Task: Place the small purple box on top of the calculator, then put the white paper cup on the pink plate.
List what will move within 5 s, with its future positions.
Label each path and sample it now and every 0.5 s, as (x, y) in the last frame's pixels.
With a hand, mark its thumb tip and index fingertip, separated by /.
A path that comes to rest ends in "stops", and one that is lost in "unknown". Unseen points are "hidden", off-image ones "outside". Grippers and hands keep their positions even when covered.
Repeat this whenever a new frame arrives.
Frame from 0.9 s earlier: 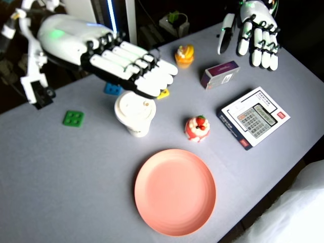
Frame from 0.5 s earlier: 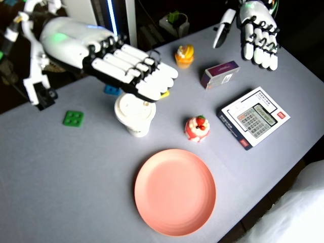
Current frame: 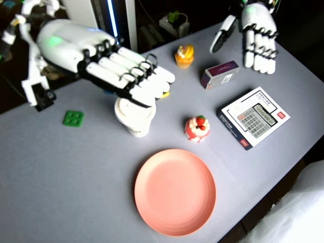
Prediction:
small purple box: (220, 75) (220, 75) (219, 73) (223, 69) (238, 88) (252, 107) (259, 112) stops
left robot hand: (154, 78)/(173, 79) (154, 78)/(174, 79) (154, 79)/(174, 80) (152, 81)/(172, 82) (152, 81)/(172, 82) (151, 81)/(171, 82) (150, 81)/(170, 81) (143, 76)/(162, 76) (142, 86)/(163, 90) (146, 100)/(168, 111) (144, 98)/(161, 113)
right robot hand: (212, 52)/(248, 66) (208, 60)/(230, 78) (212, 66)/(222, 89) (217, 65)/(225, 79) (230, 85)/(244, 99) (243, 105)/(263, 118) (242, 103)/(276, 124) (237, 78)/(286, 86) (234, 69)/(281, 63) (233, 67)/(277, 62) (232, 69)/(273, 66)

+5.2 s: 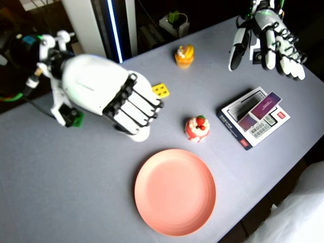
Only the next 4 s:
white paper cup: (135, 106) (153, 129) (171, 152) (180, 167) (175, 170) (174, 176) stops
left robot hand: (142, 96)/(156, 111) (153, 119)/(180, 146) (164, 141)/(204, 181) (170, 154)/(219, 200) (170, 152)/(220, 197) (174, 150)/(216, 199) (174, 141)/(217, 190) (206, 130)/(187, 154) (141, 23)/(113, 46)
right robot hand: (231, 70)/(270, 68) (231, 70)/(270, 68) (231, 70)/(270, 68) (231, 69)/(270, 66) (231, 67)/(271, 63) (231, 67)/(270, 64) (231, 67)/(269, 65) (232, 65)/(274, 63) (237, 35)/(295, 23)

